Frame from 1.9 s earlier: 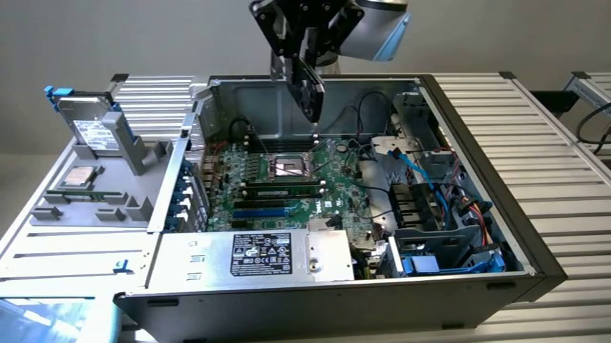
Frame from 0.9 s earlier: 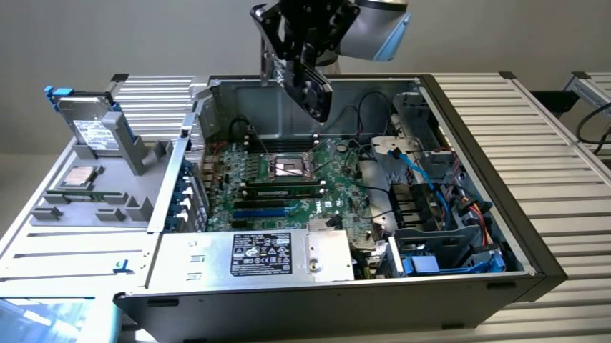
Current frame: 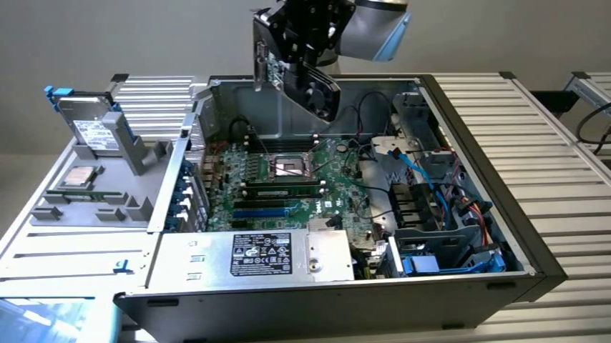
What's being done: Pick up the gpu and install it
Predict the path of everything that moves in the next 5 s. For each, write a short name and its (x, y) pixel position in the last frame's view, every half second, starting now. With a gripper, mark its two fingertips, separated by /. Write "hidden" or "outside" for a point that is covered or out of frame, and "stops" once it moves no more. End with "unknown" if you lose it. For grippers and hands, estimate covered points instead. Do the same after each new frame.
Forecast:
gripper: (307, 79)/(296, 83) (308, 80)/(298, 85) (309, 81)/(300, 86) (310, 81)/(302, 87) (310, 82)/(304, 88) (311, 83)/(306, 90) (313, 85)/(309, 92) (313, 87)/(310, 94) (312, 89)/(310, 96) stops

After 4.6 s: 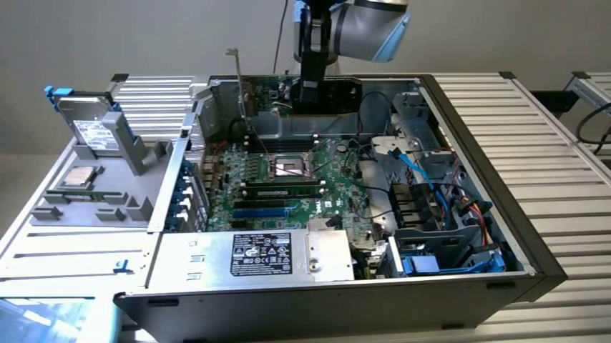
graphics card with black cooler: (300, 95) (297, 96) (294, 97) (291, 98) (288, 99) (282, 102) (275, 106) (269, 109) (262, 113) (260, 119) (260, 125)
gripper: (311, 91)/(311, 99) (310, 93)/(311, 100) (306, 94)/(307, 102) (304, 94)/(305, 102) (300, 95)/(301, 103) (292, 96)/(292, 103) (282, 98)/(283, 105) (278, 103)/(278, 111) (273, 109)/(273, 116) (271, 112)/(271, 120) (271, 119)/(271, 126)

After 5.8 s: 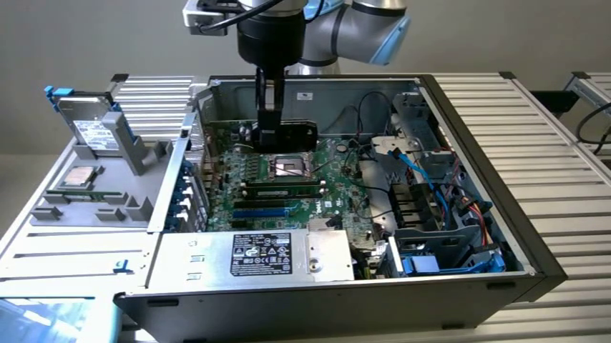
graphics card with black cooler: (259, 136) (259, 141) (259, 146) (260, 151) (260, 157) (260, 163) (260, 170) (260, 175) (259, 180) (258, 184) (257, 188)
gripper: (271, 132)/(271, 141) (271, 139)/(271, 147) (271, 143)/(271, 151) (270, 146)/(270, 155) (270, 152)/(270, 161) (271, 160)/(271, 169) (271, 165)/(271, 174) (271, 170)/(271, 179) (271, 174)/(271, 183) (270, 179)/(270, 188) (269, 183)/(269, 192)

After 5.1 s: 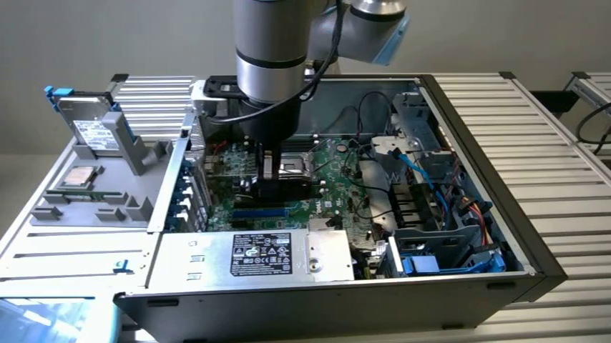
graphics card with black cooler: (257, 189) (255, 191) (254, 192) (252, 193) (251, 194) (250, 195) stops
gripper: (269, 184)/(269, 193) (267, 187)/(267, 196) (266, 188)/(266, 197) (265, 189)/(265, 198) (264, 190)/(264, 199) stops

